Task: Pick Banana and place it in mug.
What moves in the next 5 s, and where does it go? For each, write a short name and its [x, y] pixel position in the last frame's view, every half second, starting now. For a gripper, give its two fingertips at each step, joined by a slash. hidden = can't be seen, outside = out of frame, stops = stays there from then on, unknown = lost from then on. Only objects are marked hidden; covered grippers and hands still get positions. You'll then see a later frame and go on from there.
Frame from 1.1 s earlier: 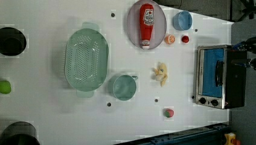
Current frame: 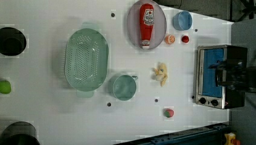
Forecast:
peeled yellow toy banana: [161, 74] [161, 74] [161, 74] [161, 74] [164, 74] [170, 74] [195, 72] [222, 71] [191, 81] [147, 99] [134, 91]
black robot gripper: [208, 67]/[218, 84] [178, 73]/[188, 85] [167, 73]/[177, 84] [159, 73]/[167, 82] [160, 73]/[168, 81] [166, 75]/[174, 81] [193, 72]/[201, 79] [220, 70]/[230, 78] [188, 82]/[198, 91] [144, 98]/[154, 106] [131, 90]/[140, 98]

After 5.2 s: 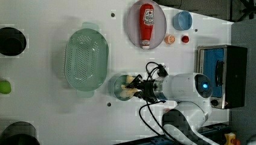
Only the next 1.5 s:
peeled yellow toy banana: [129, 87] [126, 87] [124, 87] [121, 87]
black robot gripper: [126, 87]/[134, 95] [156, 80]/[164, 92] [186, 73]/[195, 90] [216, 66]/[225, 88]

